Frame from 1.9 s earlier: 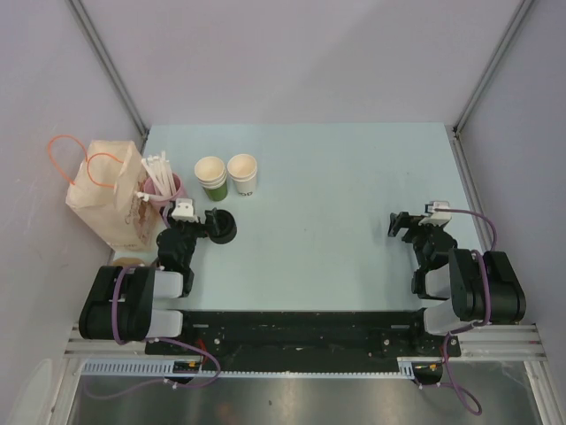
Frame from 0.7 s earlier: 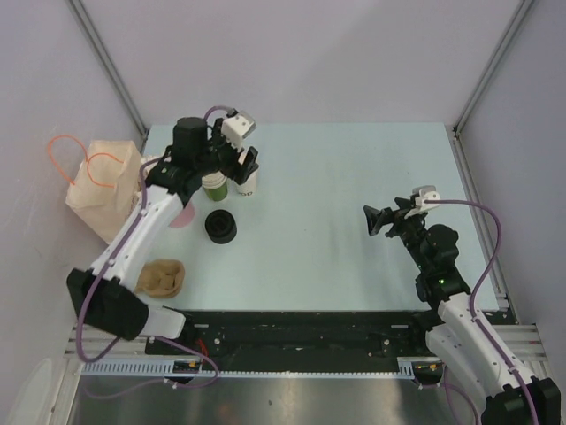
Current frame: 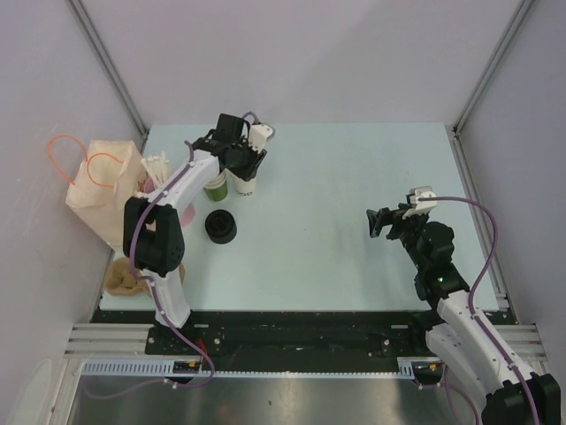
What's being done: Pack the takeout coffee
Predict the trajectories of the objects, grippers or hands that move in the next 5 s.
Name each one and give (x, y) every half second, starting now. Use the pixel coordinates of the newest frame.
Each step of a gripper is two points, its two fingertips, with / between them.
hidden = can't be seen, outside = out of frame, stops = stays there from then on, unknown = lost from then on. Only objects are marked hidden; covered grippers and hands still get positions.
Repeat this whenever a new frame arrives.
white paper cup: (243, 173) (241, 174) (246, 172) (249, 177) (248, 176) (247, 173) hidden hidden (324, 185) (338, 192) hidden
robot's left gripper: (248, 170)/(255, 176) (251, 175)/(251, 175) (251, 169)/(251, 169) (256, 176)/(256, 176) (257, 178)/(257, 178) (257, 177)/(257, 177) (246, 149)/(246, 149) (292, 169)/(292, 169) (329, 205)/(329, 205) (342, 201)/(342, 201) (343, 189)/(348, 213)
robot's right gripper: (369, 210)/(398, 204) (371, 210)/(400, 205) (336, 190)/(360, 191) (278, 175)/(288, 182) (261, 174)/(268, 180) (260, 178)/(266, 185) (259, 171)/(268, 179) (339, 129)/(354, 140) (403, 164)/(422, 177) (406, 173)/(427, 185) (408, 175)/(430, 186)

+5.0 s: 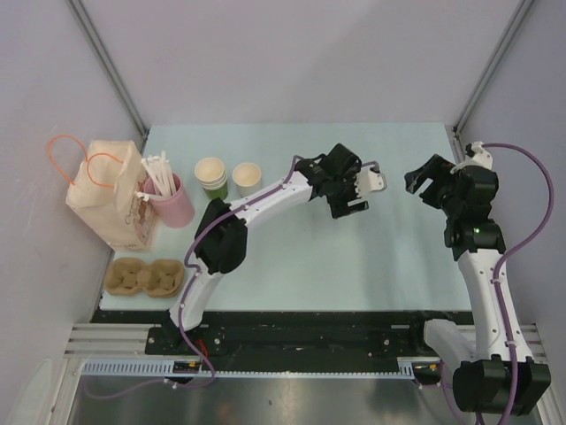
green paper cup: (211, 175) hidden (211, 175) (213, 175) (212, 175) (209, 174) (208, 173) (208, 175) (209, 176) hidden (255, 142)
robot's left gripper: (343, 189)/(348, 213) (285, 135)/(302, 163) (218, 163)/(234, 177) (216, 170)/(223, 177) (221, 177)/(221, 177) (216, 178)/(216, 178) (215, 176)/(215, 176) (215, 176)/(215, 176) (213, 173)/(213, 173) (201, 141)/(201, 141) (275, 152)/(275, 152)
robot's right gripper: (408, 175)/(430, 186) (379, 175)/(401, 182) (295, 171)/(312, 175) (239, 178)/(251, 183) (235, 174)/(244, 180) (221, 181)/(228, 187) (222, 177)/(229, 183) (220, 175)/(226, 182) (221, 178)/(227, 184) (233, 163)/(241, 167) (323, 139)/(335, 145)

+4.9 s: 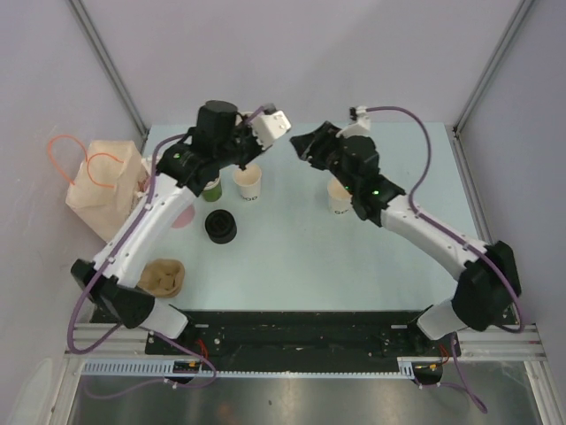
green paper cup: (241, 134) (299, 172) (300, 182) stops
black plastic lid: (220, 223) (220, 223) (220, 223) (220, 223) (220, 223) (220, 223) (220, 223) (223, 219) (248, 197) (283, 184) (296, 179)
robot's left gripper: (258, 144)/(258, 144) (307, 179)/(307, 179) (309, 190)/(309, 190) (302, 174)/(311, 197) (218, 168)/(235, 186) (221, 227)/(229, 236) (227, 225)/(231, 230) (227, 226)/(227, 226) (237, 213)/(237, 213) (291, 188)/(291, 188) (308, 179)/(308, 179)
robot's right gripper: (294, 138)/(305, 143) (392, 165)/(405, 173) (404, 176)/(418, 183) (398, 179)/(414, 187) (357, 193)/(374, 196) (336, 206)/(354, 205) (337, 205)/(355, 205) (337, 205)/(355, 205) (339, 205)/(357, 205) (350, 198)/(367, 201) (356, 201)/(374, 204)

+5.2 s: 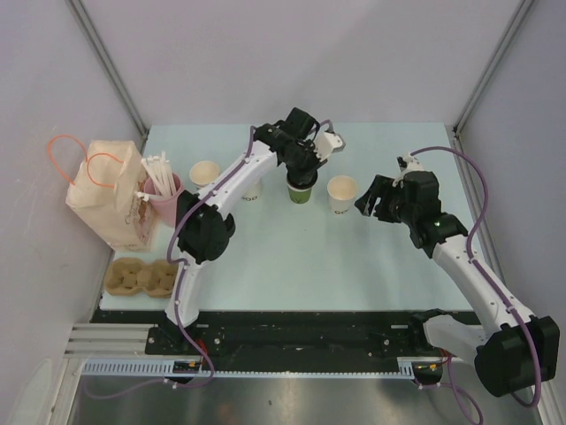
robot's left gripper: (309, 181)/(309, 181) (307, 182)/(307, 182) (307, 182)/(308, 182) (303, 176)/(311, 188) (291, 151)/(295, 154) (286, 159)/(290, 162) (290, 169)/(292, 170) (291, 173)/(292, 174) (291, 174)/(292, 174) (290, 176)/(293, 178) (290, 177)/(295, 180)
robot's right gripper: (357, 203)/(375, 206) (358, 205)/(377, 208) (357, 207)/(376, 210) (354, 202)/(372, 205) (334, 173)/(345, 175) (314, 160)/(322, 162) (309, 169)/(314, 170) (308, 169)/(312, 170) (309, 170)/(312, 171) (309, 173)/(312, 174) (309, 175)/(319, 176)

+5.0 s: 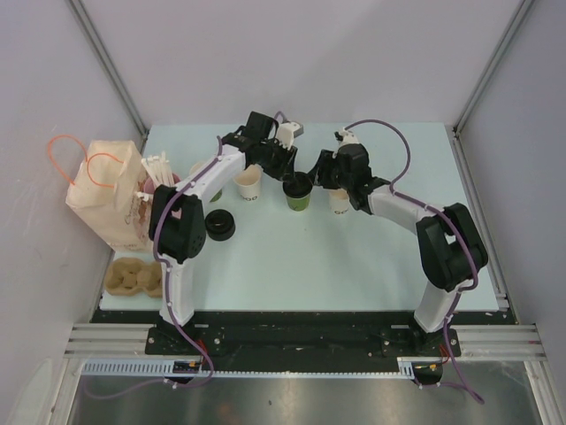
robot's left gripper: (289, 177)/(295, 180) (287, 175)/(294, 179) (287, 179)/(292, 183) (287, 180)/(292, 183) (287, 180)/(292, 183) (286, 180)/(292, 183) (286, 181)/(293, 185) (283, 178)/(293, 183) (279, 171)/(290, 178) (235, 198)/(245, 206) (199, 211)/(208, 213)
robot's right gripper: (309, 175)/(319, 176) (305, 175)/(313, 175) (304, 181)/(309, 181) (305, 180)/(308, 180) (306, 180)/(308, 181) (306, 180)/(308, 180) (307, 181)/(313, 182) (304, 179)/(313, 181) (303, 174)/(314, 176) (304, 185)/(317, 184) (310, 208)/(323, 206)

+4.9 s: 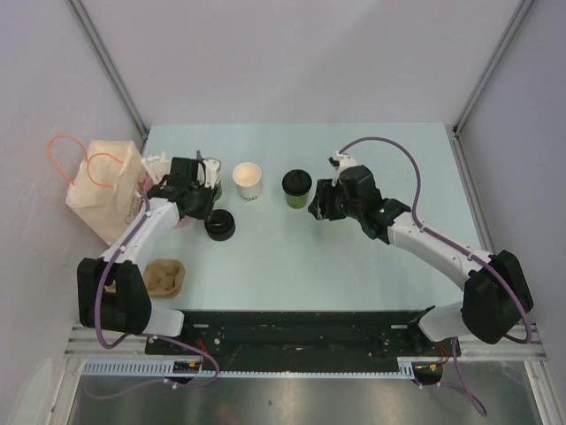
white paper cup: hidden hidden hidden hidden (341, 194) (341, 194) (340, 195) (326, 216) (317, 227) stops
black plastic lid: (219, 223) (220, 224) (220, 224) (220, 223) (225, 208) (245, 191) (272, 187) (293, 197) (300, 208) (307, 219) (314, 221)
robot's left gripper: (201, 211)/(211, 214) (203, 216)/(211, 217) (208, 219)/(211, 220) (210, 218)/(210, 218) (209, 207)/(209, 207) (237, 183)/(237, 183) (265, 179)/(265, 179) (287, 187)/(287, 187) (295, 197)/(295, 197) (302, 209)/(302, 209) (312, 211)/(312, 211)
robot's right gripper: (310, 208)/(323, 206) (312, 207)/(325, 205) (318, 207)/(330, 205) (321, 204)/(334, 202) (356, 187)/(370, 189) (357, 187)/(371, 191) (354, 188)/(356, 189) (342, 204)/(342, 204) (323, 216)/(329, 215) (338, 198)/(350, 197) (350, 208)/(362, 209)

